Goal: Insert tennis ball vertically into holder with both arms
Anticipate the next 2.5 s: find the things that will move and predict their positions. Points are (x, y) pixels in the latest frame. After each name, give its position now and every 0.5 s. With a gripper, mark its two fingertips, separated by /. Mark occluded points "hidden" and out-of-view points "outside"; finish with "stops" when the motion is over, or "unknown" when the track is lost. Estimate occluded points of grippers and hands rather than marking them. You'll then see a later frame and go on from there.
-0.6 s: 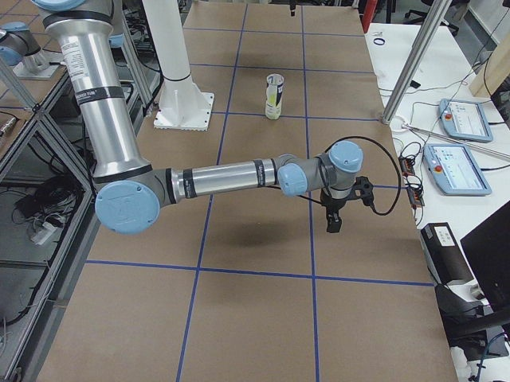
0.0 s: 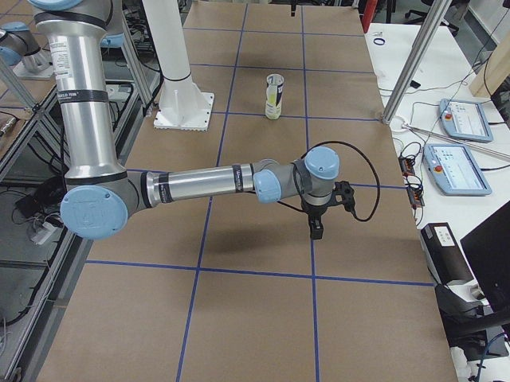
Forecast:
robot's right gripper: (308, 212)/(314, 236) (305, 214)/(310, 238) (305, 214)/(310, 238) (302, 214)/(306, 239) (297, 217)/(301, 242) (296, 219)/(299, 244)

